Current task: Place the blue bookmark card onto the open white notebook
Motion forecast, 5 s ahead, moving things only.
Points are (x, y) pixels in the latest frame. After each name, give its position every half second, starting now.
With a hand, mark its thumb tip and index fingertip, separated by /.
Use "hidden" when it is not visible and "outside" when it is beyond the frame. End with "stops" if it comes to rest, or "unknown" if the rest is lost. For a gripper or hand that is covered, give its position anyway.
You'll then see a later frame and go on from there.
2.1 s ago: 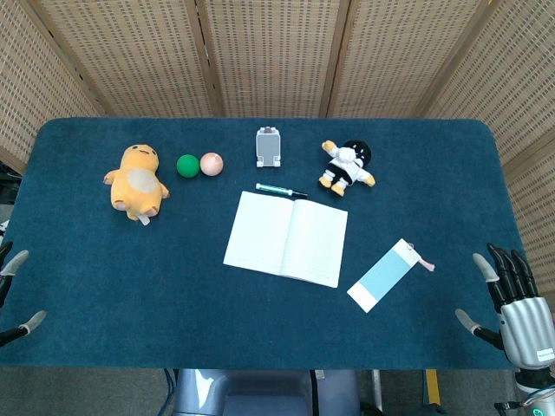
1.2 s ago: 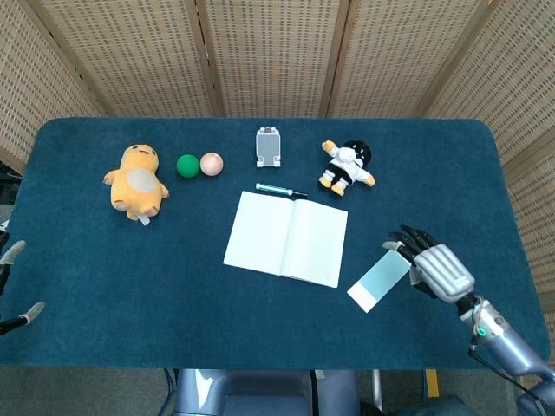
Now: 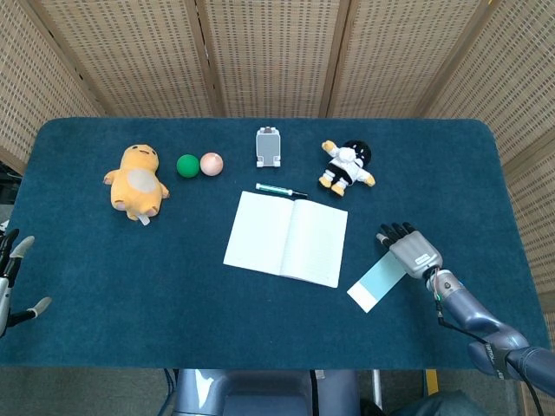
blue bookmark card with pink tassel: (384, 276) (390, 278) (401, 283) (410, 293) (416, 302) stops
left robot hand: (50, 299)/(33, 237) (51, 299)/(35, 238) (53, 301)/(38, 240) (55, 302)/(42, 241) (55, 303)/(41, 242) (54, 303)/(40, 242) (53, 302)/(39, 241) (54, 302)/(40, 242) stops
right robot hand: (401, 258)/(378, 236) (419, 265)/(401, 244) (439, 276)/(422, 257) (453, 289)/(435, 262) (450, 300)/(429, 255) (416, 320)/(398, 271) (410, 320)/(394, 276) (412, 321)/(398, 281) (411, 320)/(398, 282) stops

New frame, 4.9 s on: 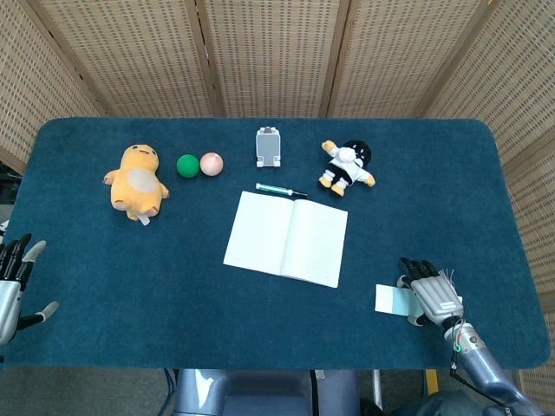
blue bookmark card with pink tassel: (419, 304) (417, 301) (415, 286) (392, 248) (336, 209) (293, 202) (284, 206) (270, 220) (270, 224) (261, 236) (259, 238)
left robot hand: (58, 303)/(45, 242) (57, 303)/(44, 242) (56, 303)/(42, 242) (52, 295)/(35, 234) (43, 283)/(21, 222) (38, 277)/(12, 217) (40, 277)/(17, 217) (42, 277)/(20, 217) (43, 277)/(21, 218) (43, 278)/(21, 218) (48, 280)/(29, 219)
right robot hand: (409, 317)/(399, 285) (409, 315)/(397, 284) (406, 301)/(395, 270) (382, 263)/(370, 232) (322, 227)/(306, 202) (277, 226)/(259, 209) (277, 231)/(259, 220) (276, 243)/(251, 236) (280, 247)/(254, 241) (273, 249)/(240, 243) (283, 240)/(252, 228)

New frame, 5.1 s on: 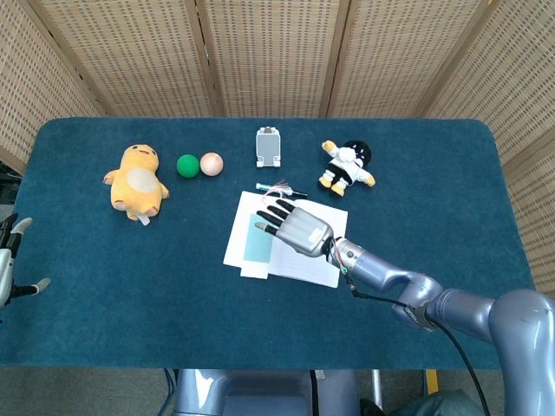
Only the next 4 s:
blue bookmark card with pink tassel: (259, 238) (259, 238) (260, 238) (262, 235) (269, 234) (274, 234) stops
right robot hand: (286, 237)/(256, 224) (284, 244)/(257, 232) (281, 251)/(256, 242) (282, 251)/(256, 239) (287, 253)/(265, 238) (289, 255)/(269, 237) (289, 250)/(265, 228) (328, 244)/(311, 203) (390, 244)/(387, 185)

